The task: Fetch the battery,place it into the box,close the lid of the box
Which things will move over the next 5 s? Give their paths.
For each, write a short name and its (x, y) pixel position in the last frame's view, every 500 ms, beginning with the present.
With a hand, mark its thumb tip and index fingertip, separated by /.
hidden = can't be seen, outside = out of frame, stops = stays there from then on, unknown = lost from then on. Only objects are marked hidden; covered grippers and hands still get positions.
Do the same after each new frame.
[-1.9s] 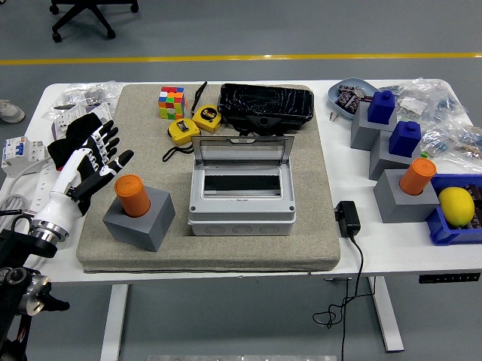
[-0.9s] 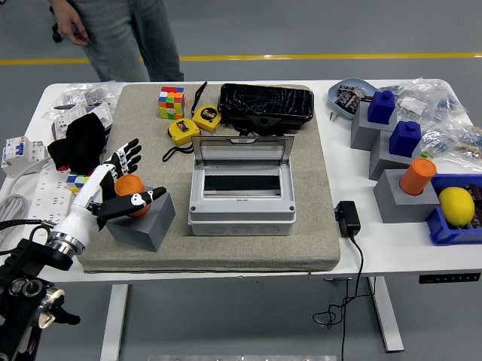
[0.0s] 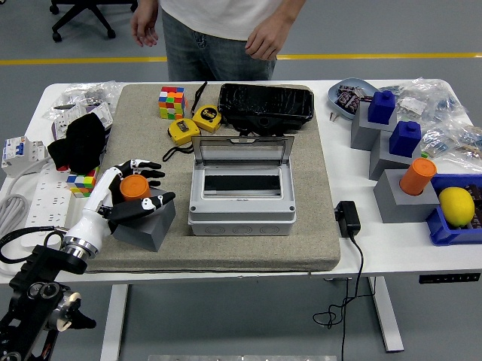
orange cylindrical battery: (137, 195) (138, 196) (128, 196) (119, 187) (124, 170) (152, 169) (194, 178) (203, 175) (222, 181) (236, 174) (262, 188)
white and black robot hand: (174, 195)/(160, 166) (175, 195)/(161, 186) (168, 188)/(146, 186) (162, 174)/(136, 175) (167, 151)/(142, 156) (197, 152)/(171, 154) (244, 187)/(214, 165) (245, 194)/(224, 162) (256, 203)/(246, 166) (270, 195)/(258, 160) (296, 214)/(286, 171)
human hand on the right: (247, 47)/(247, 54) (235, 123)/(230, 135) (240, 136)/(236, 152) stops
human hand on the left: (154, 37)/(152, 45) outside (214, 23)/(212, 29) (210, 26)/(207, 33) (208, 26)/(206, 33) stops

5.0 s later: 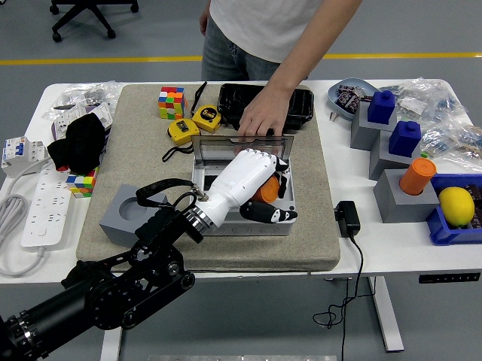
orange cylindrical battery: (262, 188) (264, 186) (265, 186) (268, 190) hidden hidden (250, 187) (249, 185) (247, 184) hidden hidden
white and black robot hand: (296, 214)/(286, 171) (296, 212)/(288, 170) (297, 211)/(288, 171) (298, 214)/(298, 178) (299, 216)/(306, 182) (302, 215)/(310, 179) (310, 197)/(312, 153) (305, 150)/(292, 91) (283, 118)/(267, 66) (273, 119)/(254, 69) (256, 129)/(228, 79)
human hand on the right: (241, 138)/(237, 154) (241, 138)/(237, 154) (241, 138)/(237, 154) (241, 138)/(237, 154) (240, 138)/(237, 154) (240, 138)/(238, 154) (258, 142)/(255, 159) (316, 161)/(314, 179) (275, 176)/(270, 192) (277, 135)/(270, 141) (251, 134)/(246, 148)

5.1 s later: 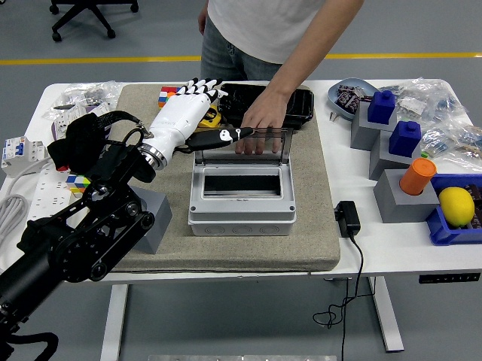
gray box with transparent hinged lid: (242, 185) (245, 192) (254, 211) stops
white and black robot hand: (252, 131)/(221, 81) (265, 152)/(233, 109) (287, 188)/(256, 136) (291, 199)/(261, 145) (293, 205)/(264, 150) (283, 151)/(249, 96) (155, 77)/(133, 43) (47, 79)/(36, 45) (4, 126)/(2, 76) (2, 116)/(8, 83) (8, 88)/(29, 80)
human hand on the right: (243, 137)/(239, 153) (239, 135)/(237, 152) (231, 131)/(238, 150) (227, 141)/(236, 156) (227, 141)/(236, 156) (230, 141)/(236, 156) (159, 58)/(173, 62) (78, 38)/(92, 41) outside outside outside
human hand on the left: (204, 28)/(203, 35) (202, 27)/(201, 34) (200, 21)/(197, 28) (191, 14)/(190, 21) (188, 17)/(187, 23) outside outside outside outside outside outside

